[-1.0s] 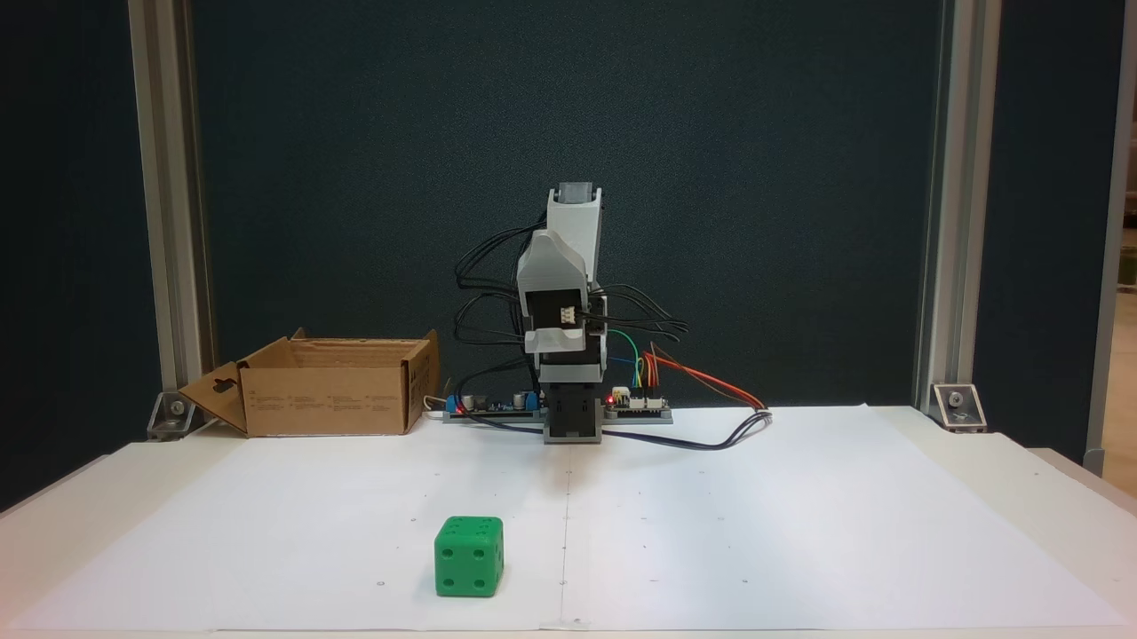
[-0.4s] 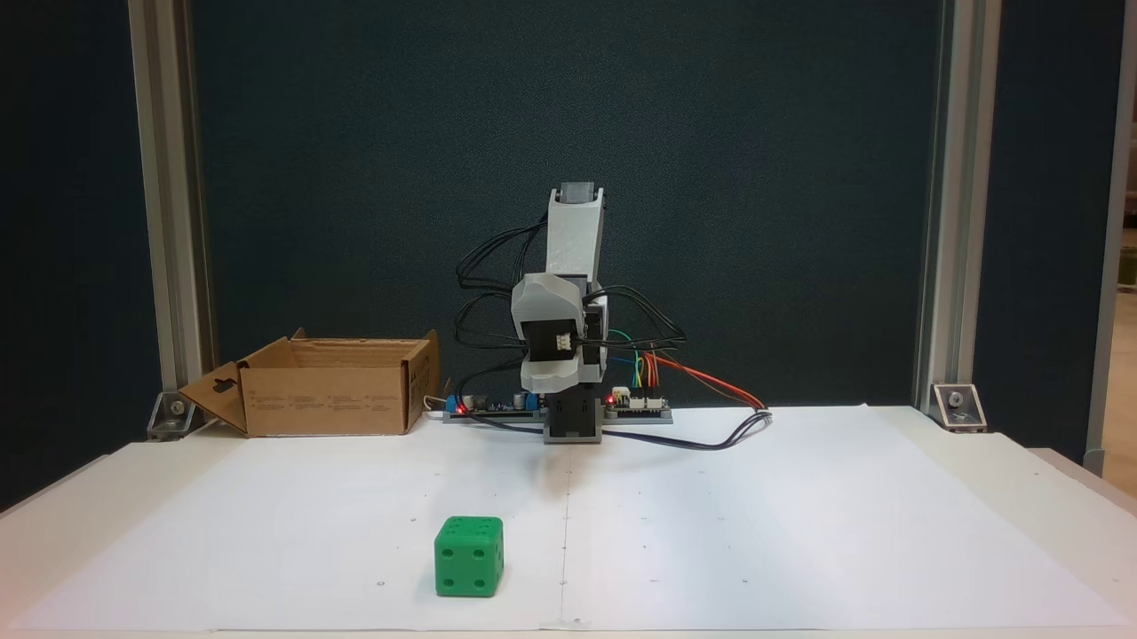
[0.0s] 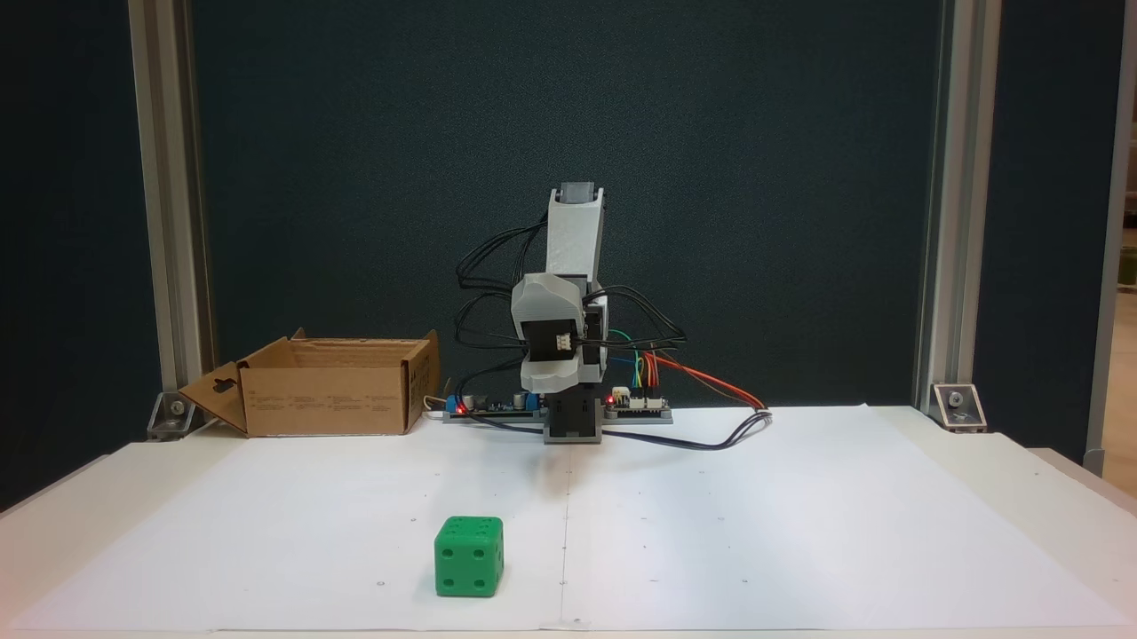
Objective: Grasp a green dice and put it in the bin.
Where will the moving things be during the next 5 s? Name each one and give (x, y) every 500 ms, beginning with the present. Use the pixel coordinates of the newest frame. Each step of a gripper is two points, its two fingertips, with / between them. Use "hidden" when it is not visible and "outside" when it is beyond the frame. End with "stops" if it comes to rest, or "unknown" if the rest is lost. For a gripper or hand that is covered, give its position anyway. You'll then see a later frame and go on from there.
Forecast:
gripper: (545, 297)/(551, 371) (545, 297)/(551, 372) (531, 266)/(542, 342) (499, 329)/(521, 367) (502, 404)/(515, 383) (474, 448)/(491, 425) (492, 493)/(505, 458) (482, 512)/(500, 476) (472, 574)/(493, 530) (467, 609)/(490, 560) (451, 629)/(476, 579)

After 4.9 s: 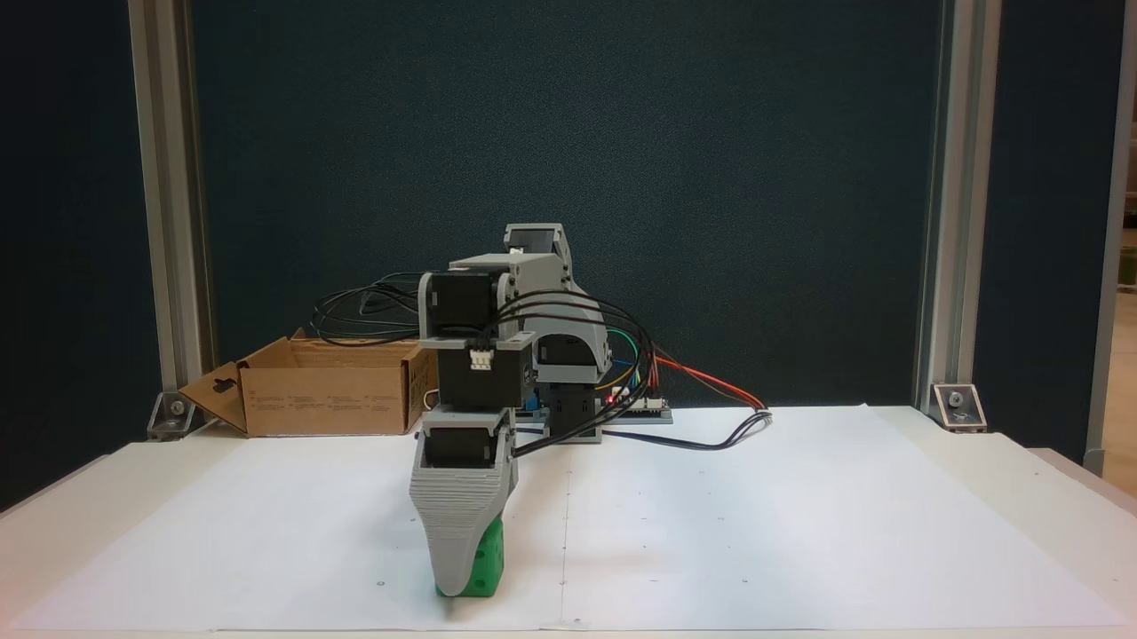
green dice: (469, 556) (469, 556) (476, 548) (500, 379) (449, 318) (393, 321) (348, 323) hidden hidden hidden hidden
gripper: (455, 628)/(480, 577) (445, 630)/(470, 586) (463, 610)/(475, 585) (515, 431)/(521, 422) (399, 338)/(422, 343) (319, 256)/(348, 268) (306, 337)/(334, 342) (282, 328)/(336, 339) (289, 186)/(345, 239) (608, 262)/(603, 321) (569, 267)/(572, 343)

